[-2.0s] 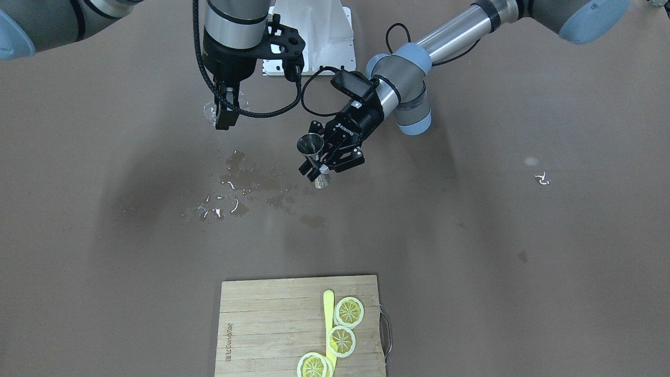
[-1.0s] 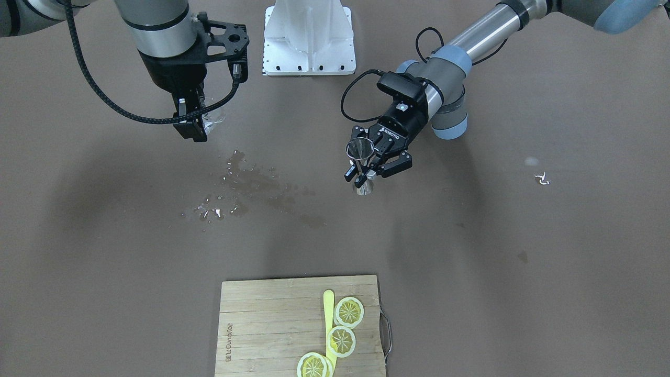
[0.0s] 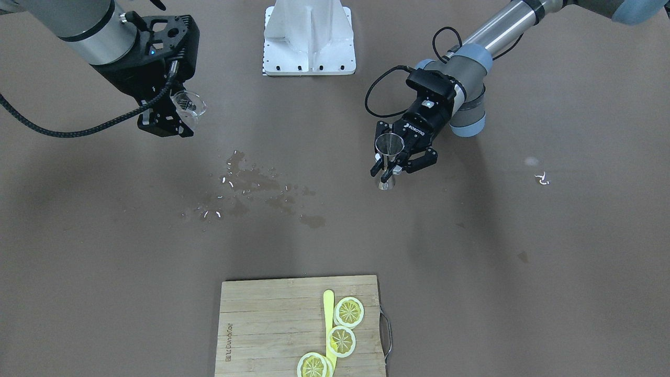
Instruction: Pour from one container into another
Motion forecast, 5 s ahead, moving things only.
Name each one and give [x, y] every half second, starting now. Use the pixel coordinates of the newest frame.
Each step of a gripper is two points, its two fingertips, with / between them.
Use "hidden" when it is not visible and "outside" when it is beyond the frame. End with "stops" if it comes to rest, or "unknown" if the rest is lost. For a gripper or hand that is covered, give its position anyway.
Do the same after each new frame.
clear glass cup: [187, 106] [176, 103] [167, 105] [160, 117] [145, 135] [113, 162] [94, 181] [96, 193] [122, 199] [136, 204] [141, 207]
metal jigger: [388, 159] [389, 158] [393, 159] [407, 166] [415, 169] [415, 166] [421, 168] [425, 170] [427, 172] stops
robot's left gripper: [381, 182]/[373, 177] [382, 179]/[373, 174] [386, 185]/[377, 180] [405, 193]/[396, 188] [409, 192]/[400, 188] [410, 187]/[401, 184] [417, 189]/[408, 186] [424, 192]/[414, 190] [427, 193]/[417, 191] stops
robot's right gripper: [193, 112]/[191, 134] [183, 104]/[180, 128] [175, 105]/[171, 129] [178, 115]/[173, 140] [167, 130]/[161, 154] [131, 158]/[124, 180] [108, 177]/[101, 198] [111, 189]/[104, 209] [141, 196]/[135, 215] [150, 200]/[144, 219] [155, 203]/[150, 221]

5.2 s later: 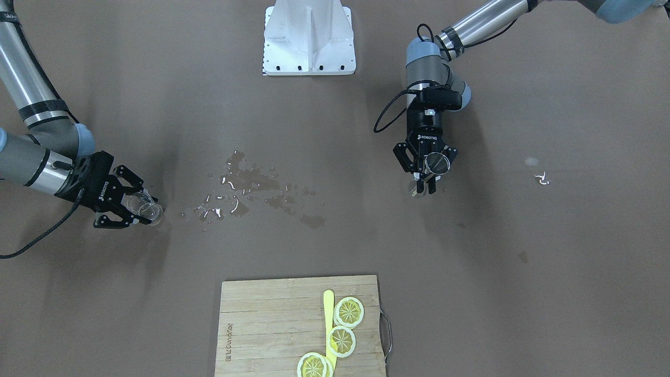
robot's right gripper: [157, 203]/[151, 221] [154, 194]/[144, 227] [155, 193]/[145, 227] [153, 193]/[142, 228] [144, 187]/[129, 226] [128, 190]/[105, 232] [83, 209]/[47, 248] [17, 227]/outside outside outside outside

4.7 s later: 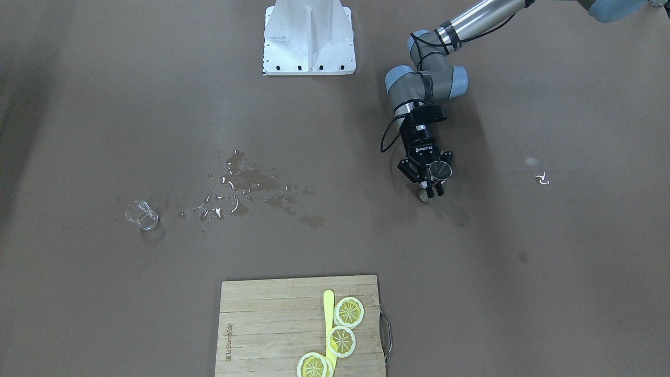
robot's left gripper: [441, 197]/[433, 198] [441, 197]/[433, 198] [442, 197]/[434, 198] [444, 196]/[432, 198] [447, 195]/[431, 198] [458, 187]/[424, 195] [456, 182]/[421, 189] [456, 174]/[421, 180] [459, 163]/[424, 167] [475, 145]/[437, 149] [492, 120]/[449, 124]

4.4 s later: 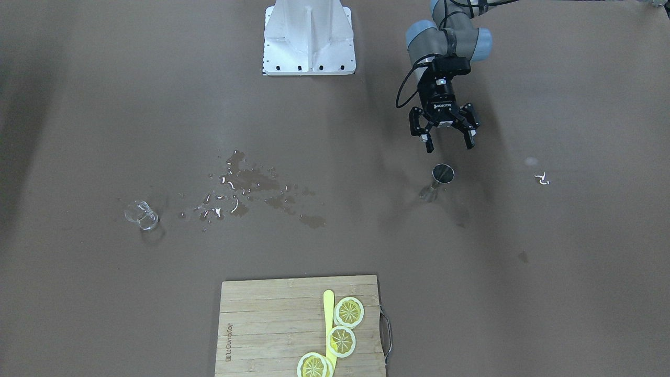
robot's left gripper: [469, 150]/[432, 154] [490, 125]/[448, 129] [495, 118]/[447, 122] [518, 156]/[463, 157] [563, 226]/[507, 221] [603, 245]/[553, 243] [658, 227]/[616, 231] outside/[662, 195] outside outside outside

